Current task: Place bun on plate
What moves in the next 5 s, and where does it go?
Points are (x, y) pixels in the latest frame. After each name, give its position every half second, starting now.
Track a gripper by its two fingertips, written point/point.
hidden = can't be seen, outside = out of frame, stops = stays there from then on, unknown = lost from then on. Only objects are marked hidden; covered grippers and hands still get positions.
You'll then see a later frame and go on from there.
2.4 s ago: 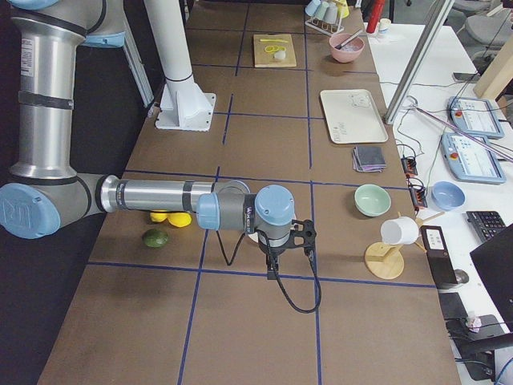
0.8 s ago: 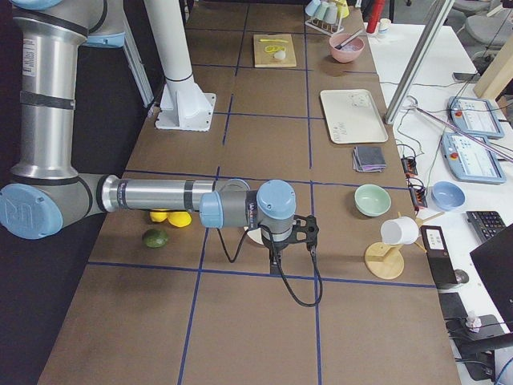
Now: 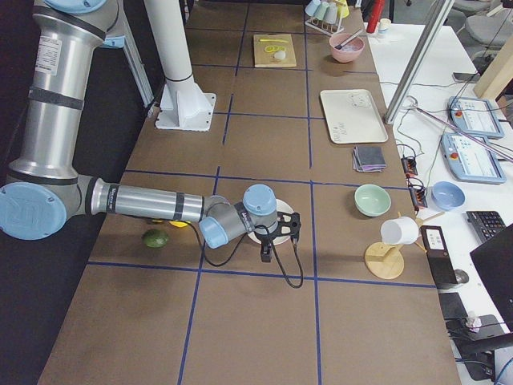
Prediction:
round cream plate: (269, 221) (270, 221) (271, 221) (272, 221) (273, 216) (276, 202) (284, 165) (293, 128) (293, 110) (284, 111) (282, 113)
robot's right gripper: (271, 232)/(269, 257) (269, 232)/(267, 255) (267, 232)/(265, 254) (267, 236)/(265, 255) (267, 244)/(266, 246) (271, 230)/(270, 232) (289, 175)/(289, 176) (293, 139)/(292, 140) (284, 119)/(284, 120) (277, 123)/(277, 124) (275, 126)/(274, 127)

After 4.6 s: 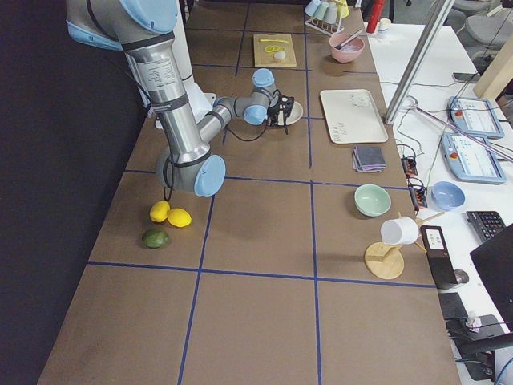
robot's left gripper: outside outside outside (287, 0)/(286, 7) (281, 24)/(280, 31) (280, 45)/(278, 52) (280, 52)/(278, 60) stops
robot's right gripper: (276, 124)/(276, 125) (275, 125)/(274, 127) (281, 117)/(277, 129) (289, 117)/(286, 131) (300, 126)/(302, 141) (304, 149)/(308, 167) (304, 155)/(309, 174) stops

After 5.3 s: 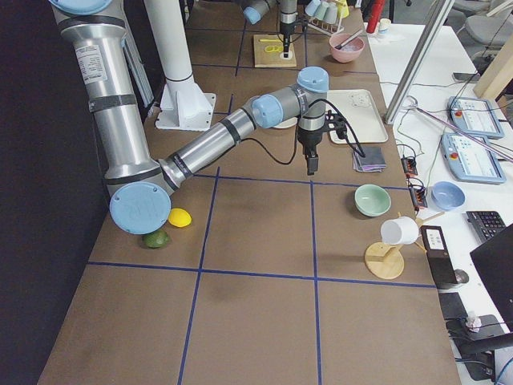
small white bun: (286, 55) (285, 79) (283, 103) (281, 110) stops
robot's left gripper: (284, 55)/(283, 57) (283, 74)/(283, 77) (283, 102)/(283, 105) (281, 109)/(282, 112) (279, 110)/(280, 114) (279, 107)/(280, 116) (289, 96)/(290, 108) (299, 59)/(298, 70) (305, 24)/(301, 34) (303, 2)/(299, 10) outside
robot's right gripper: (305, 155)/(310, 174) (305, 162)/(309, 182) (301, 177)/(305, 200) (302, 182)/(305, 206) (302, 182)/(305, 206) (302, 182)/(306, 206) (302, 183)/(306, 207) (299, 204)/(305, 229) (283, 227)/(288, 255) (278, 234)/(281, 262) (279, 233)/(282, 261)

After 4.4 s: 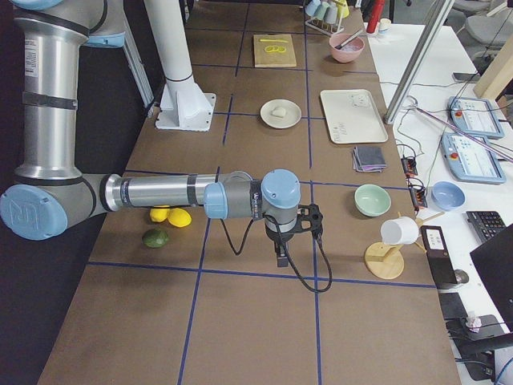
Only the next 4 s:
robot's left gripper: (303, 4)/(299, 12) outside outside stops

